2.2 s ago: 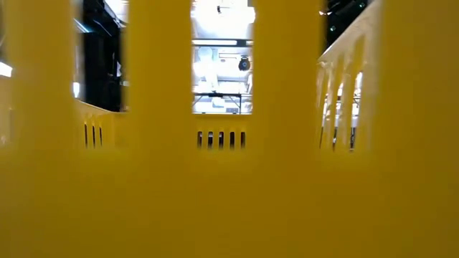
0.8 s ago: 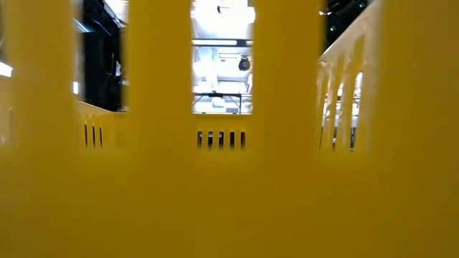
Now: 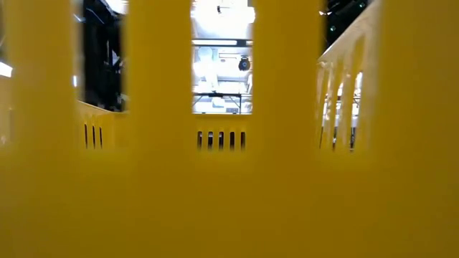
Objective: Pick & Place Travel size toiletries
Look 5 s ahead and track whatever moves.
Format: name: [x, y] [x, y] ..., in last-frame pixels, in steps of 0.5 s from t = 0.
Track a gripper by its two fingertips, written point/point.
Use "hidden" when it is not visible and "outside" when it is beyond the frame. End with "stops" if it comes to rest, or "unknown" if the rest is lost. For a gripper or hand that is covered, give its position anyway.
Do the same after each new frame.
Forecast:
left gripper: outside outside [159, 49]/[214, 50] [166, 69]/[222, 71] [175, 92]/[231, 95] [179, 101]/[233, 103] [181, 106]/[233, 108] [190, 111]/[225, 113] [199, 116]/[213, 117] [188, 111]/[206, 110] [169, 95]/[187, 95]

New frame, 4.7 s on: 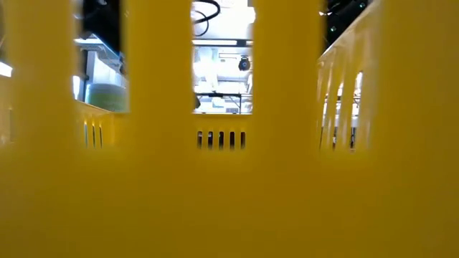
left gripper: [179, 102]/[198, 102] [161, 90]/[179, 90] [143, 82]/[161, 82] [134, 78]/[151, 75] [117, 70]/[135, 57] [102, 64]/[124, 41] [100, 66]/[124, 42] [101, 72]/[123, 47] [103, 78]/[122, 52] [92, 83]/[102, 66] [79, 90]/[91, 81]

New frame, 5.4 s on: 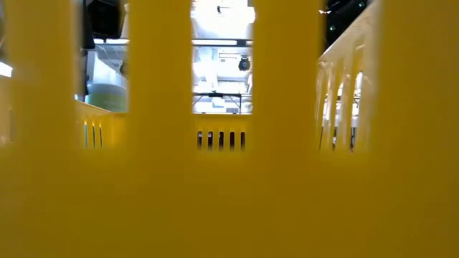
left gripper: [68, 97]/[86, 93] [29, 82]/[47, 79] outside outside outside outside outside outside outside outside outside

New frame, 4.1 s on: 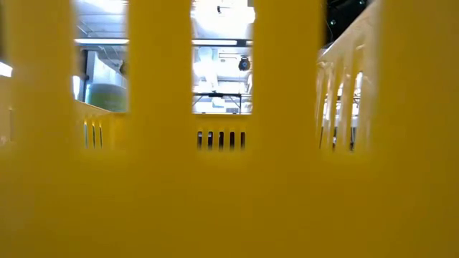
green travel-size bottle: hidden hidden hidden hidden hidden hidden hidden hidden hidden [116, 68] [165, 69]
left gripper: outside outside outside outside outside outside outside outside outside [111, 61]/[138, 67] [153, 64]/[179, 69]

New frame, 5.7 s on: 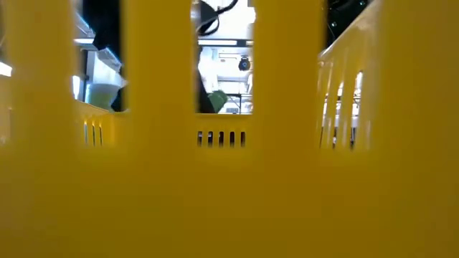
left gripper: [189, 110]/[214, 114] [188, 113]/[212, 117] [186, 112]/[212, 117] [164, 108]/[211, 112] [155, 91]/[207, 95] [149, 73]/[198, 76] [141, 63]/[185, 65] [134, 70]/[171, 67] [123, 89]/[145, 73] [111, 85]/[117, 59] [93, 73]/[102, 47]

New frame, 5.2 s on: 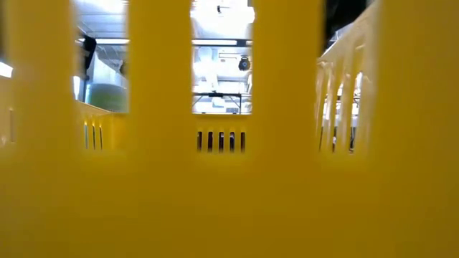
left gripper: [86, 69]/[95, 42] [87, 62]/[95, 35] [87, 55]/[93, 26] [84, 49]/[89, 17] [85, 56]/[92, 23] [87, 63]/[95, 29] [94, 69]/[102, 41] [119, 74]/[124, 71] [121, 85]/[124, 82] [121, 90]/[124, 87] [120, 93]/[123, 90]

